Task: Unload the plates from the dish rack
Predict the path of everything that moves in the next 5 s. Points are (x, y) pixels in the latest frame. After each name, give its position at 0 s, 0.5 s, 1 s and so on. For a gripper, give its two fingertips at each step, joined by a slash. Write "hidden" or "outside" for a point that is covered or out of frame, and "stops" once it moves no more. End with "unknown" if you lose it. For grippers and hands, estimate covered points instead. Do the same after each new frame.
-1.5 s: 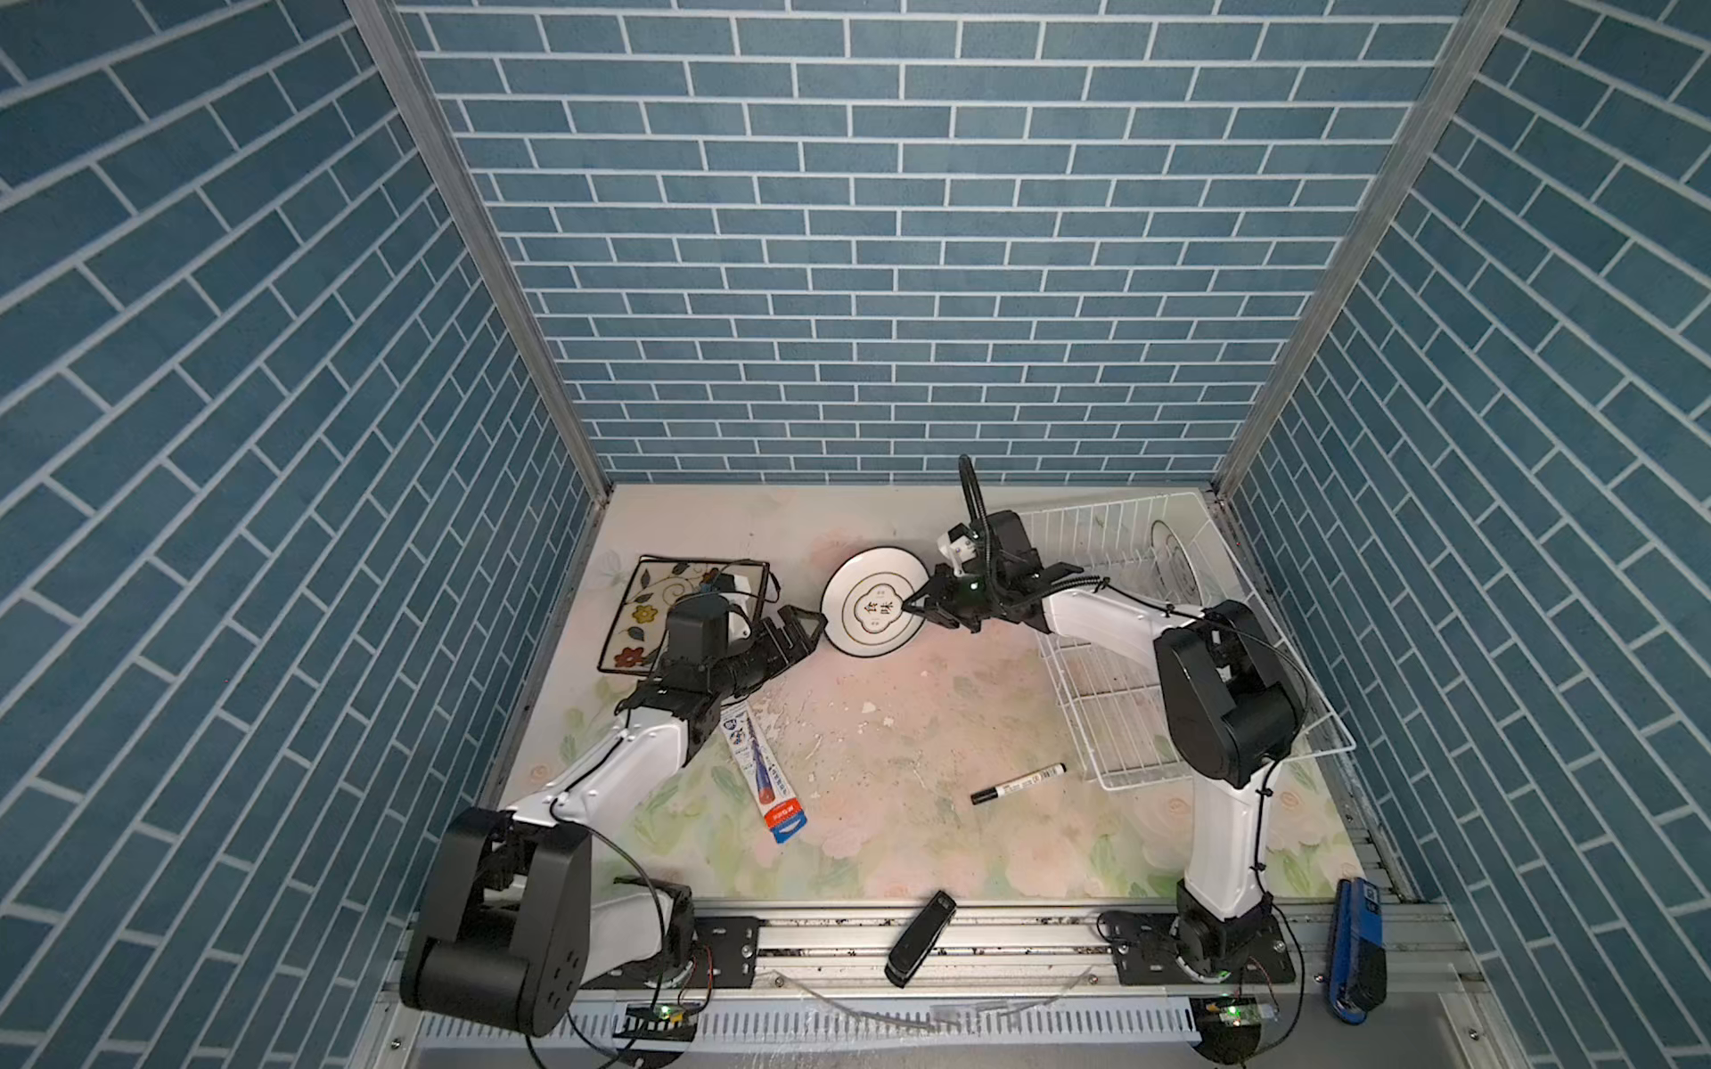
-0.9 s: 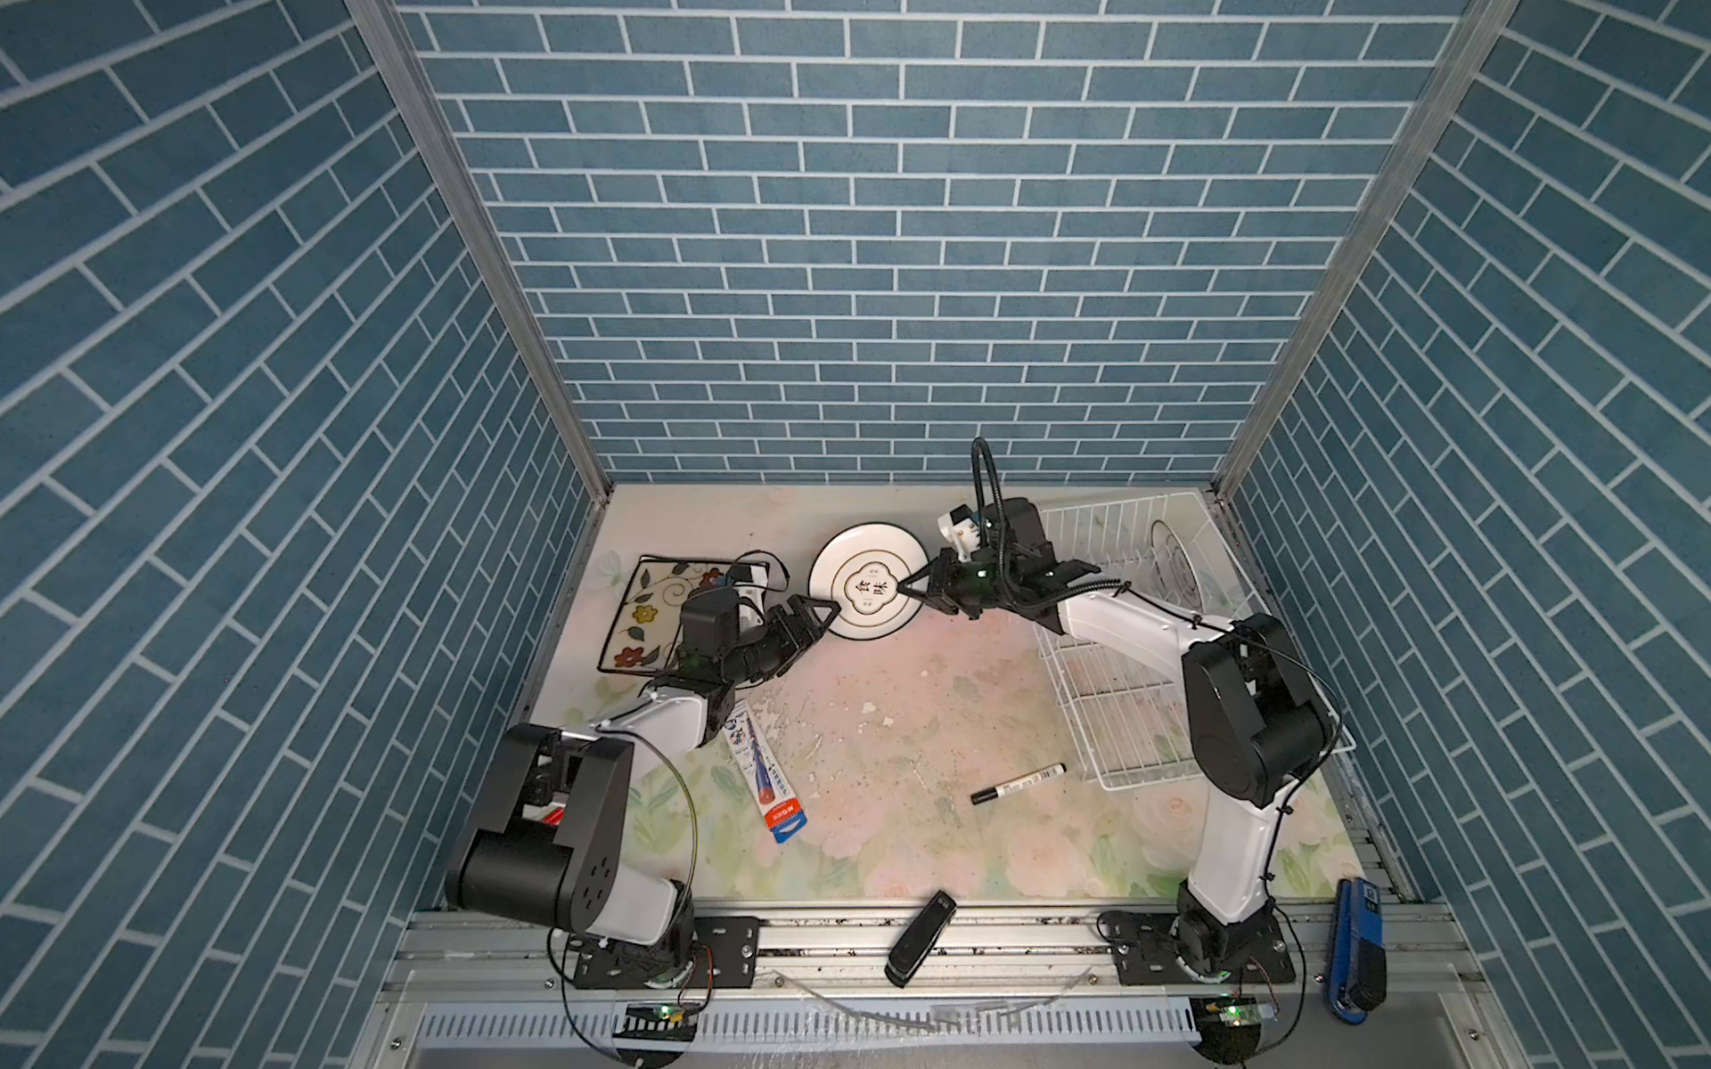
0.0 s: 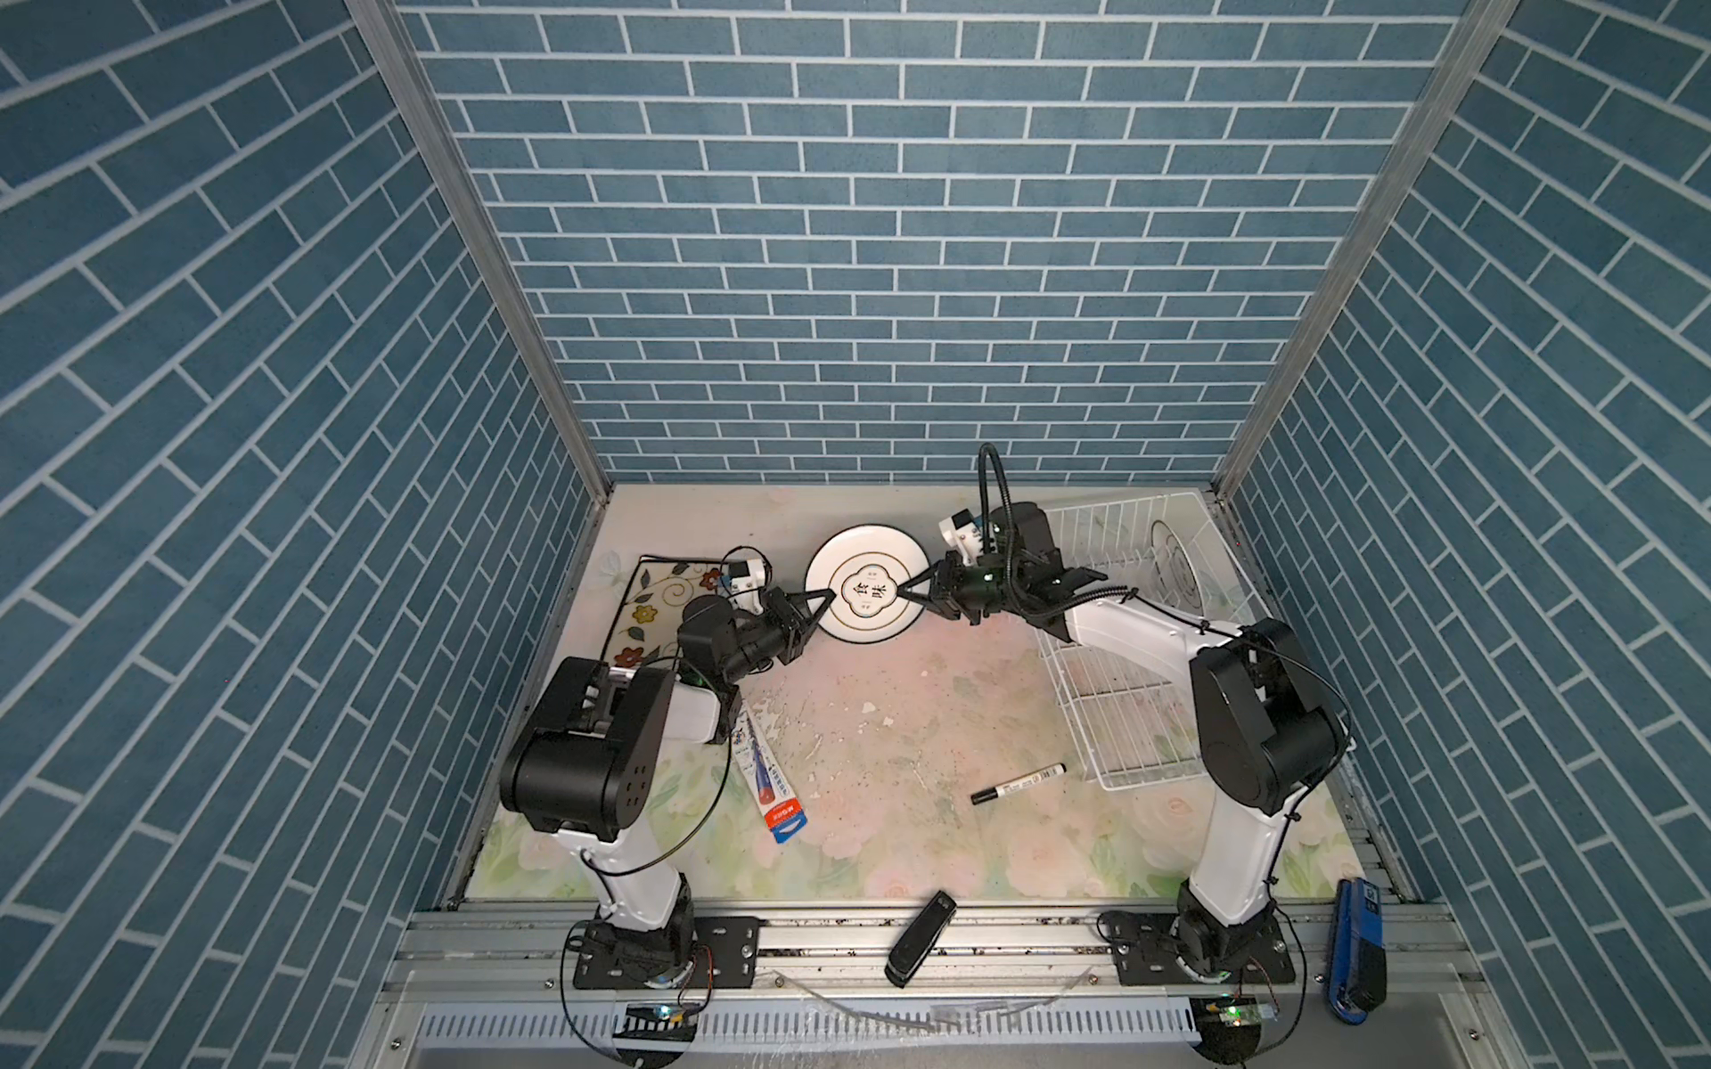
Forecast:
white plate with dark rim: (869, 583) (862, 592) (856, 602) (852, 611) (862, 617) (872, 623) stops
robot's left gripper: (832, 596)/(832, 595) (829, 602)/(829, 599) (814, 602)/(815, 599) (811, 625)/(813, 622) (820, 637)/(821, 634) (836, 630)/(838, 628) (842, 624)/(844, 622) (840, 630)/(842, 628) (840, 629)/(843, 626) (830, 644)/(850, 621) (817, 646)/(847, 615)
robot's right gripper: (896, 592)/(900, 595) (887, 580)/(907, 598) (906, 572)/(930, 590) (930, 577)/(954, 593) (940, 584)/(965, 599) (951, 589)/(975, 602) (972, 590)/(996, 604) (993, 593)/(1018, 606) (998, 595)/(1023, 609) (999, 595)/(1024, 609) (1011, 595)/(1039, 609)

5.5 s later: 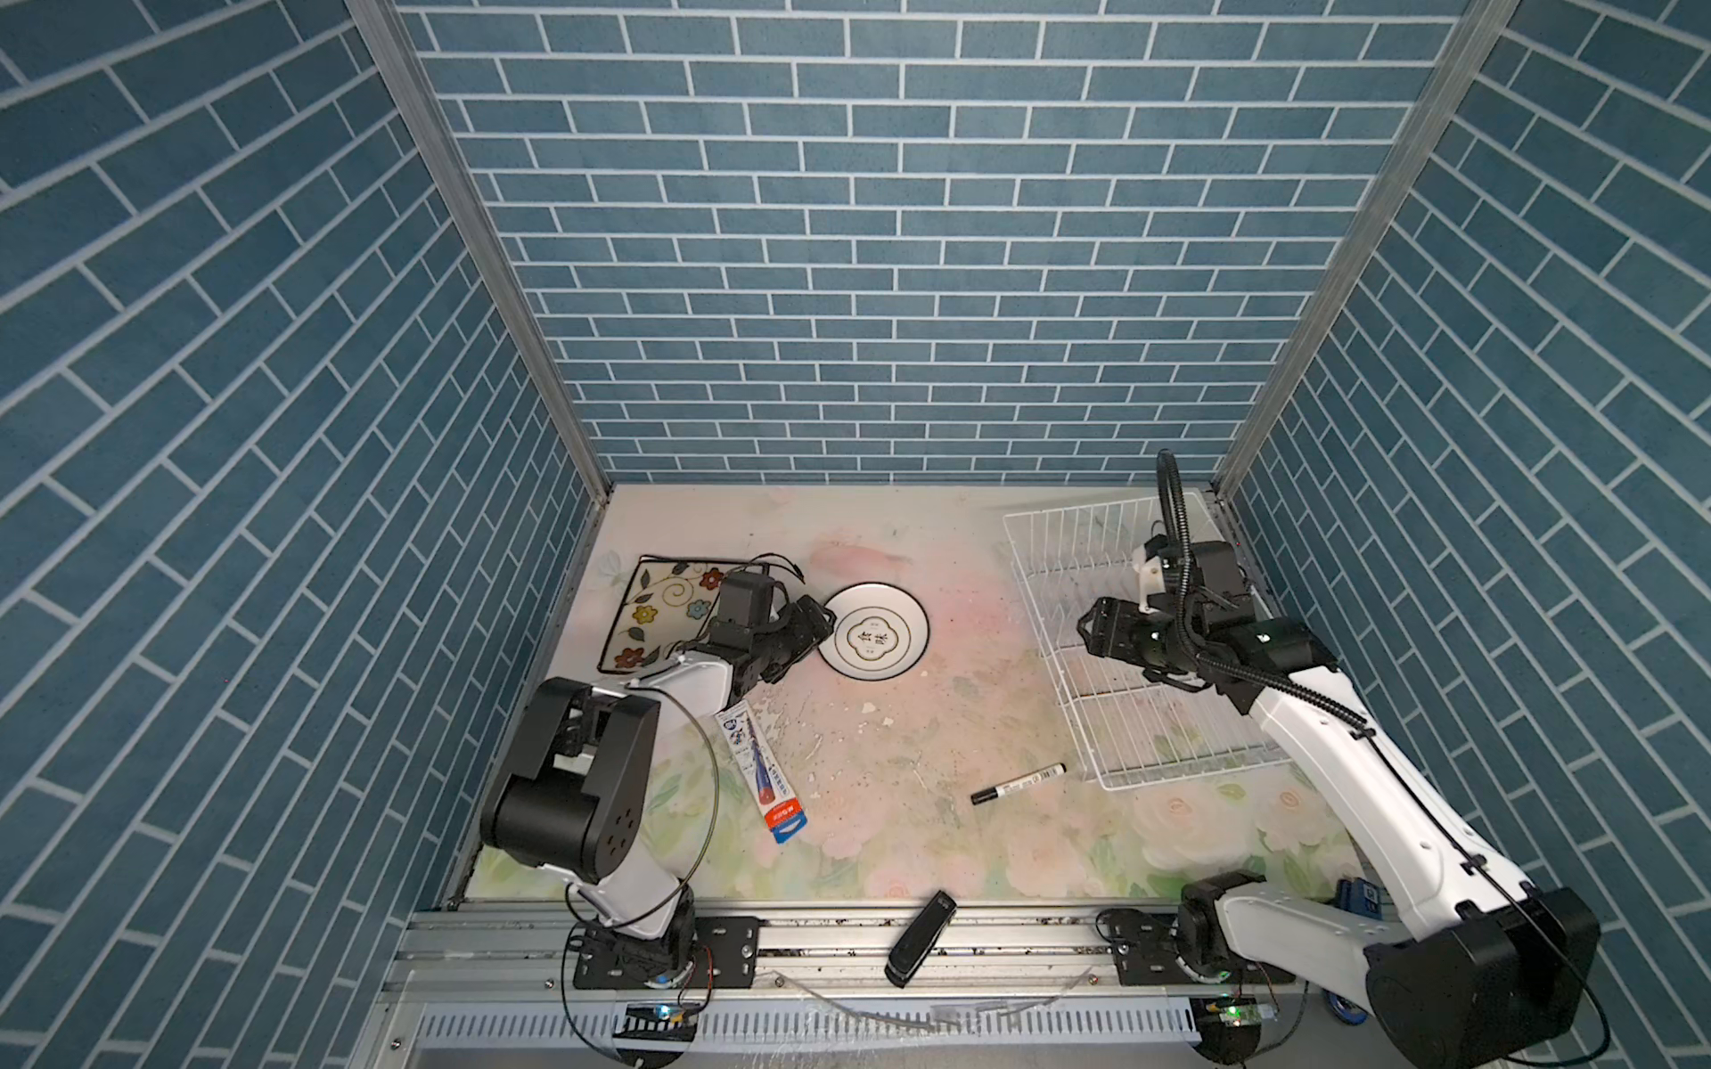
robot's right gripper: (1081, 625)/(1128, 637) (1173, 632)/(1237, 632) (1166, 590)/(1218, 576) (1178, 573)/(1218, 560) (1185, 569)/(1213, 560) (1185, 566)/(1202, 560) stops

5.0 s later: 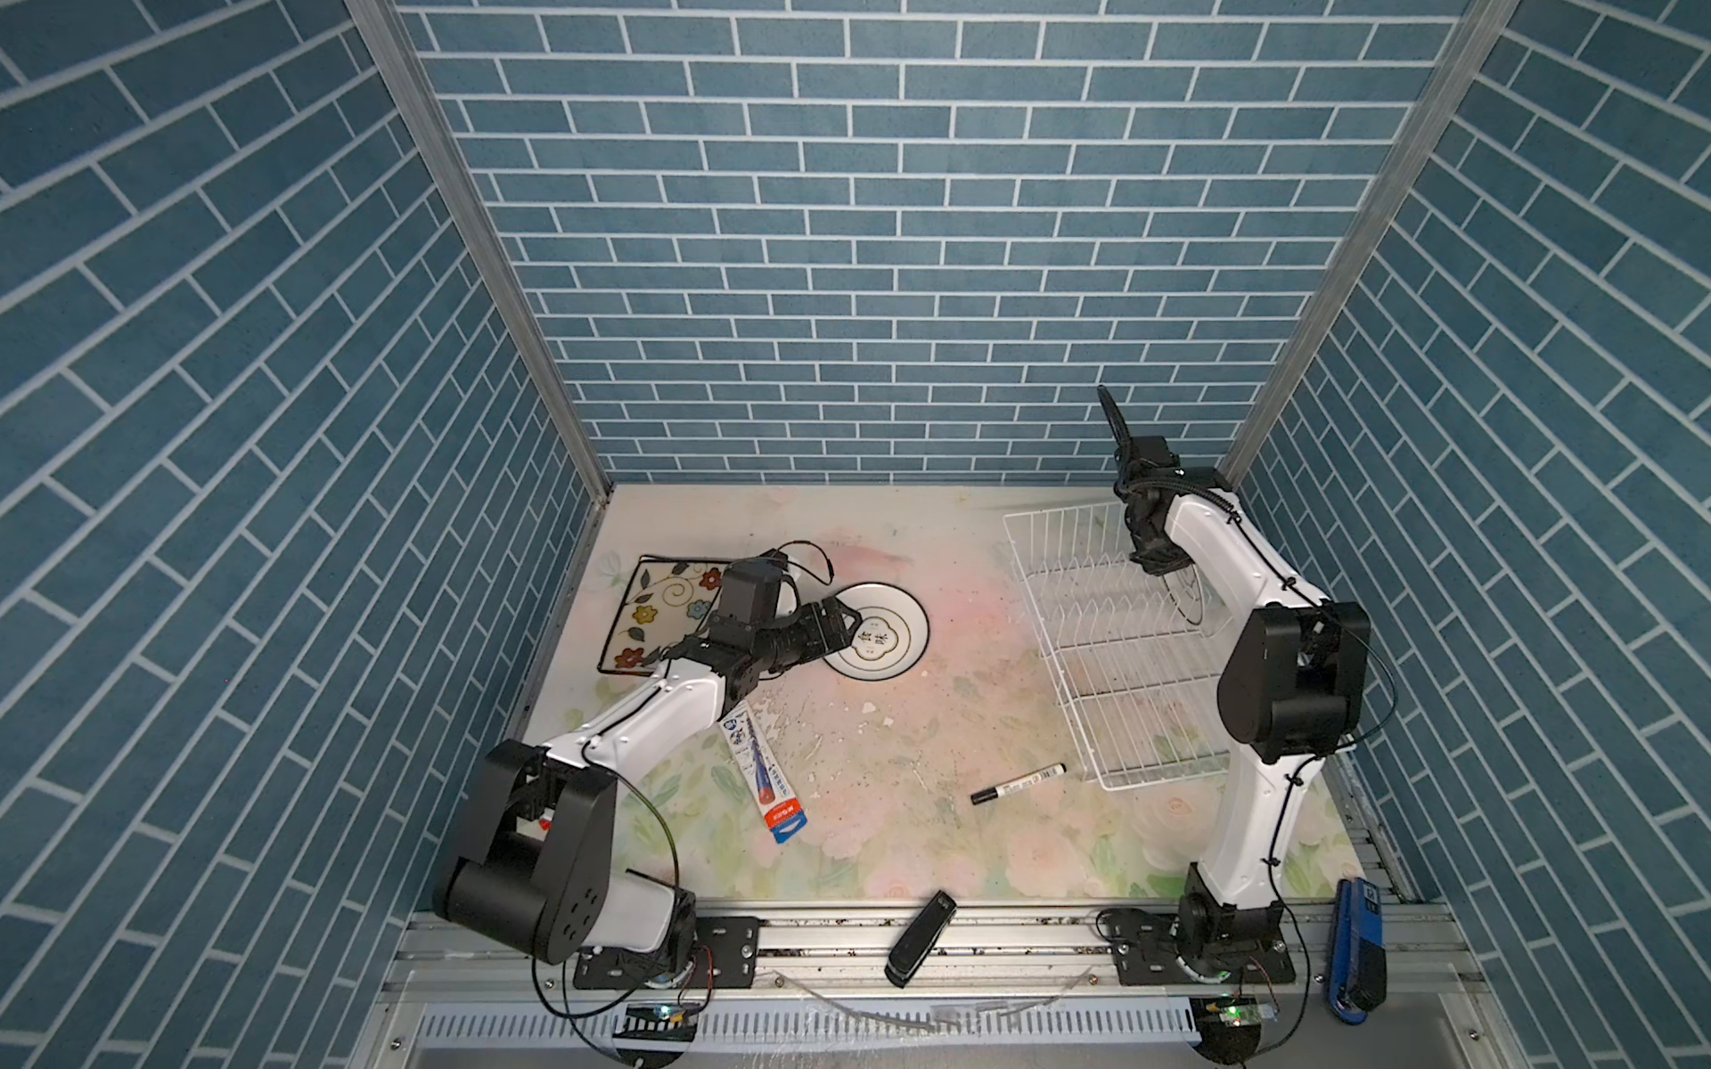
white plate with dark rim: (1179, 569) (1182, 561) (1190, 553) (1213, 535) (1180, 550) (1118, 553) (1079, 551) (1051, 560) (1027, 567) (990, 577) (953, 591)
robot's left gripper: (818, 636)/(861, 618) (817, 638)/(859, 621) (814, 639)/(856, 622) (808, 636)/(850, 620) (814, 645)/(854, 628) (838, 638)/(869, 617) (845, 632)/(874, 611) (846, 617)/(877, 602) (852, 609)/(882, 595) (860, 595)/(887, 583) (869, 596)/(893, 584)
robot's right gripper: (1191, 555)/(1195, 553) (1195, 550)/(1199, 548) (1206, 541)/(1210, 539) (1252, 512)/(1259, 511) (1228, 565)/(1235, 566) (1148, 582)/(1153, 584) (1118, 577)/(1121, 579) (1087, 591)/(1090, 593) (1058, 597)/(1061, 599) (1028, 598)/(1030, 600) (990, 612)/(993, 613)

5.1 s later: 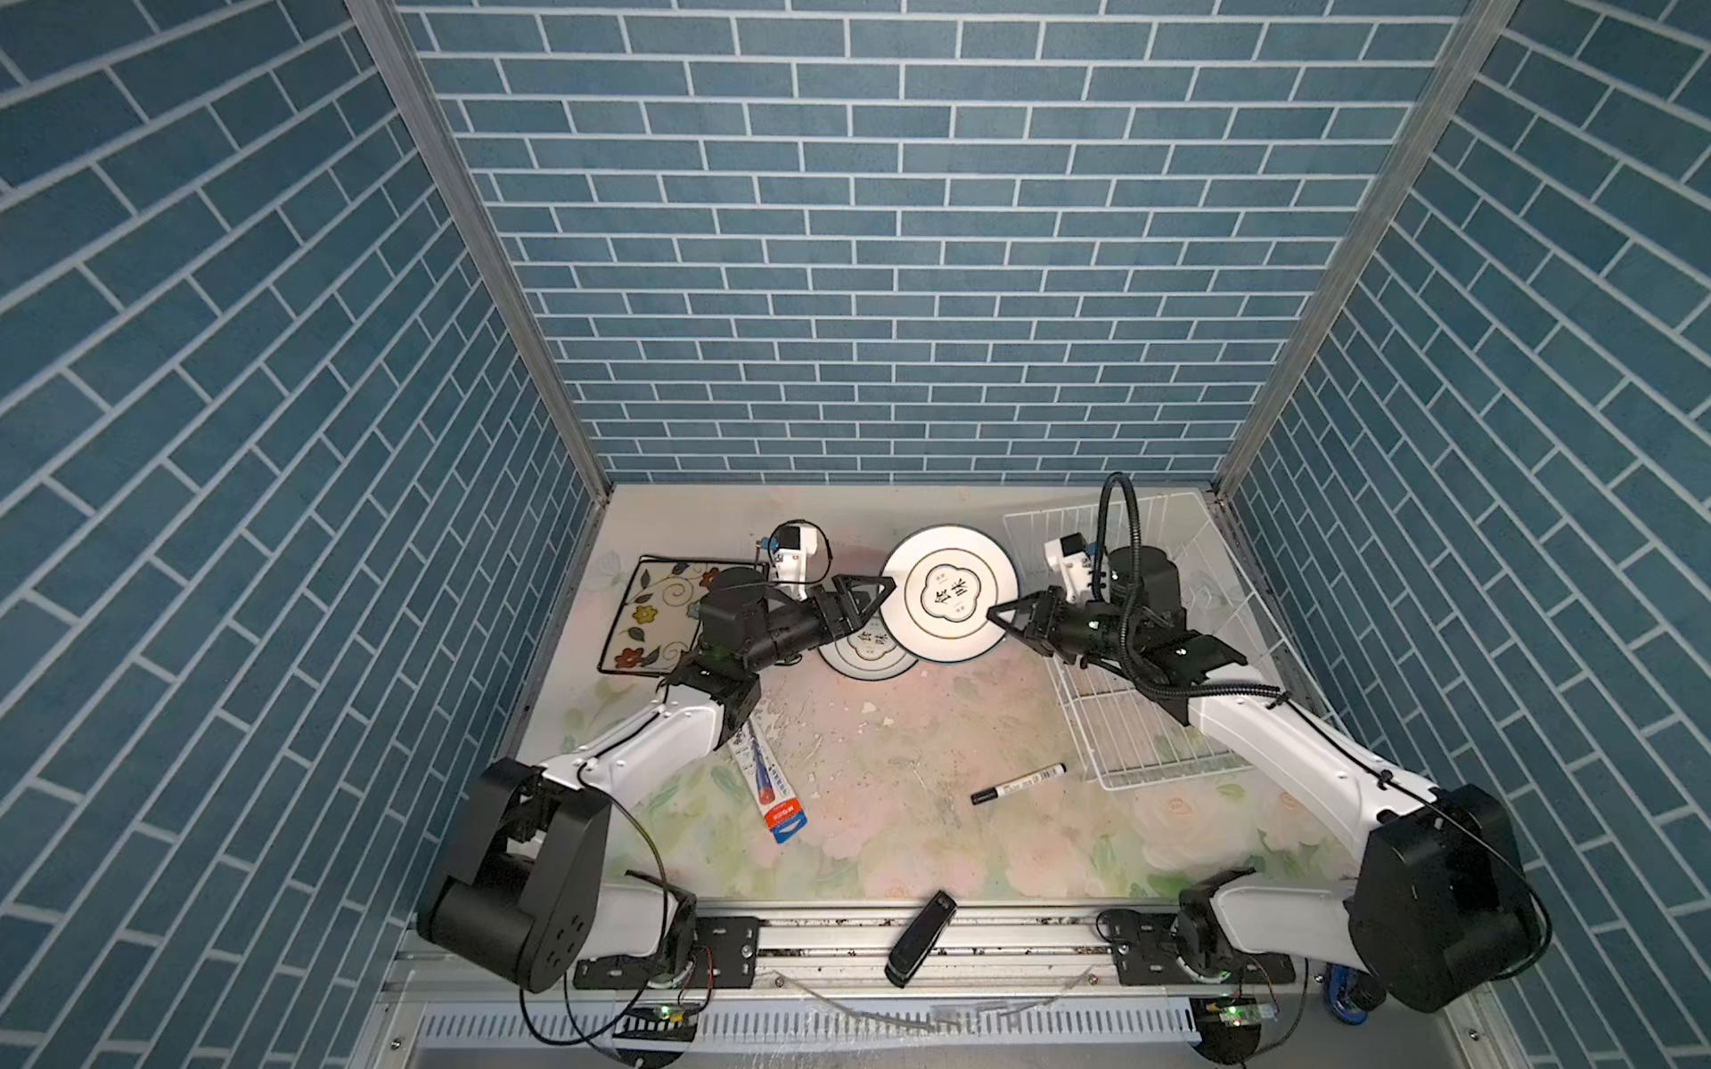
white plate with dark rim: (949, 593) (941, 588) (937, 589) (935, 595) (933, 601) (910, 611) (884, 617) stops
robot's left gripper: (870, 596)/(893, 584) (881, 599)/(896, 589) (892, 591)/(898, 585) (895, 590)/(897, 588) (893, 600)/(895, 599) (870, 607)/(873, 606) (847, 614)/(850, 612) stops
robot's right gripper: (989, 613)/(991, 615) (980, 606)/(982, 608) (978, 607)/(979, 609) (974, 603)/(980, 610) (975, 599)/(1003, 623) (996, 597)/(1031, 616) (996, 603)/(1031, 622) (986, 612)/(1021, 632) stops

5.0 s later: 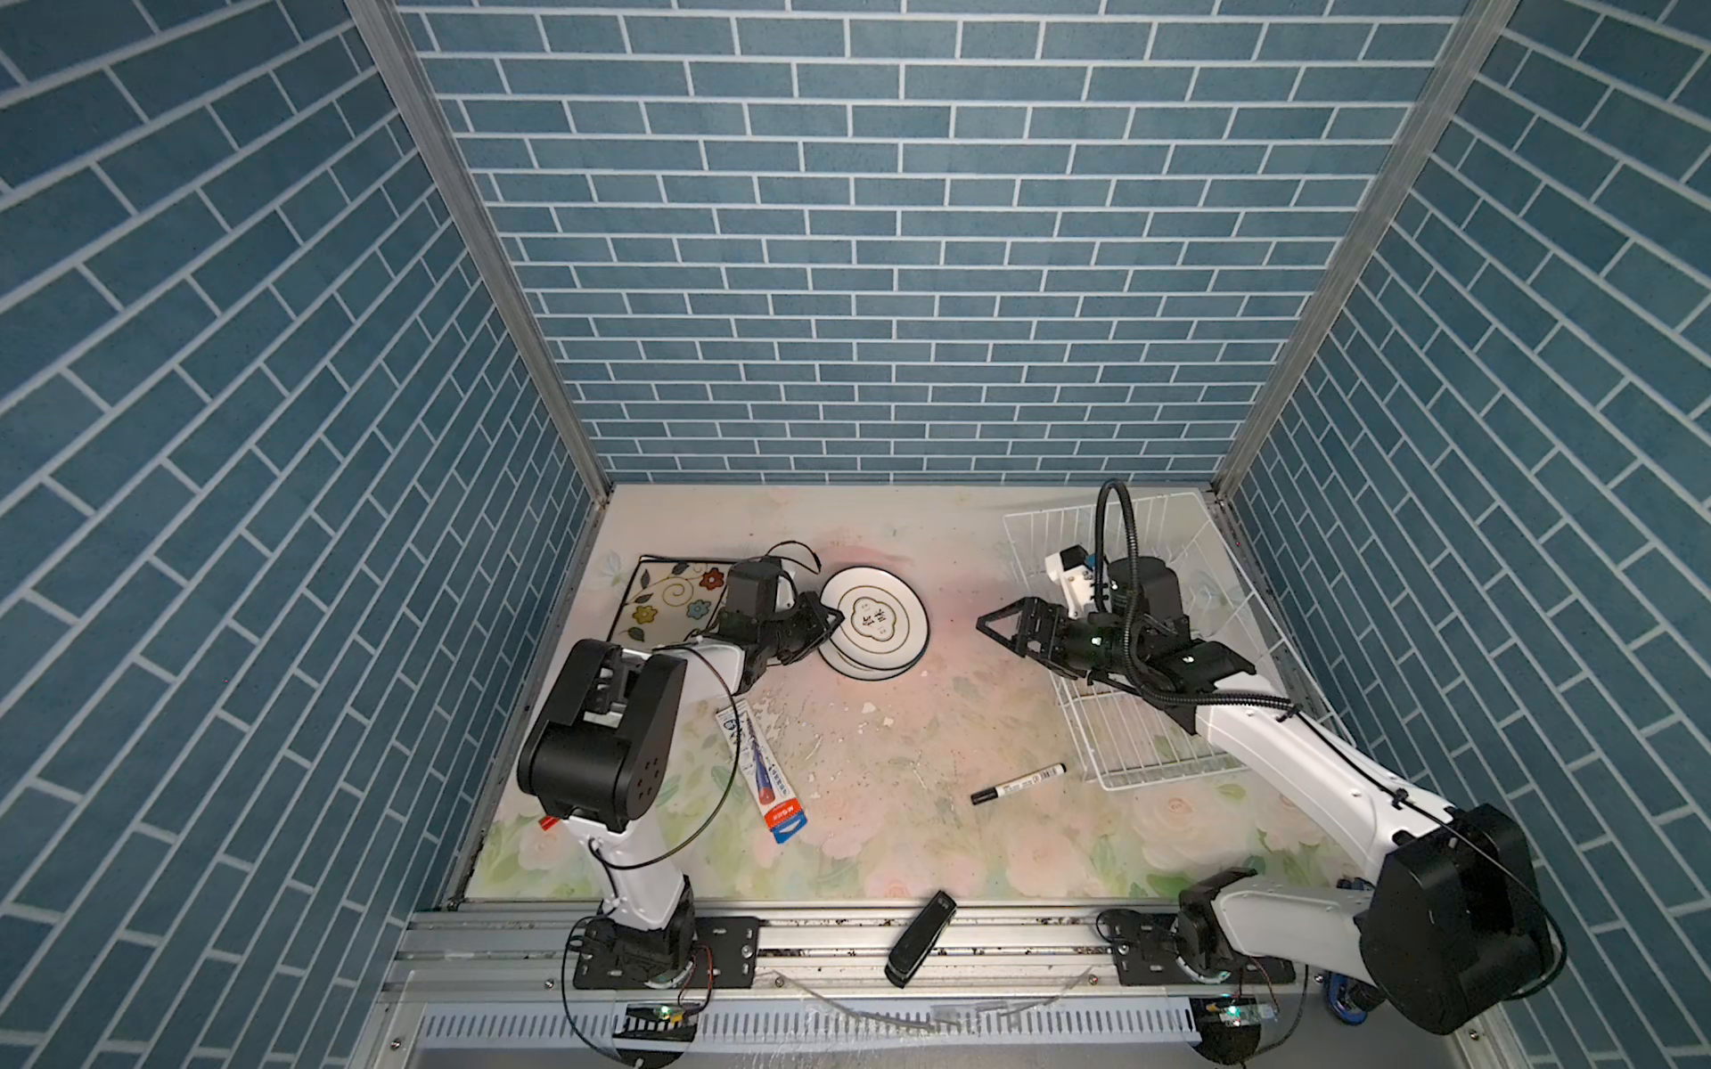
robot's left gripper: (839, 618)/(842, 615) (835, 621)/(845, 613) (822, 633)/(844, 618) (811, 633)/(843, 615) (807, 635)/(844, 618) (812, 634)/(854, 619) (760, 593)/(822, 583) (706, 612)/(776, 615) (676, 602)/(750, 602) (665, 629)/(736, 628) (668, 643)/(736, 642)
robot's right gripper: (979, 624)/(1014, 643) (979, 625)/(1014, 643) (979, 628)/(1015, 646) (985, 631)/(1022, 648) (992, 627)/(1029, 644) (1004, 622)/(1040, 639) (1049, 619)/(1092, 639) (1131, 617)/(1202, 628) (1139, 628)/(1210, 634) stops

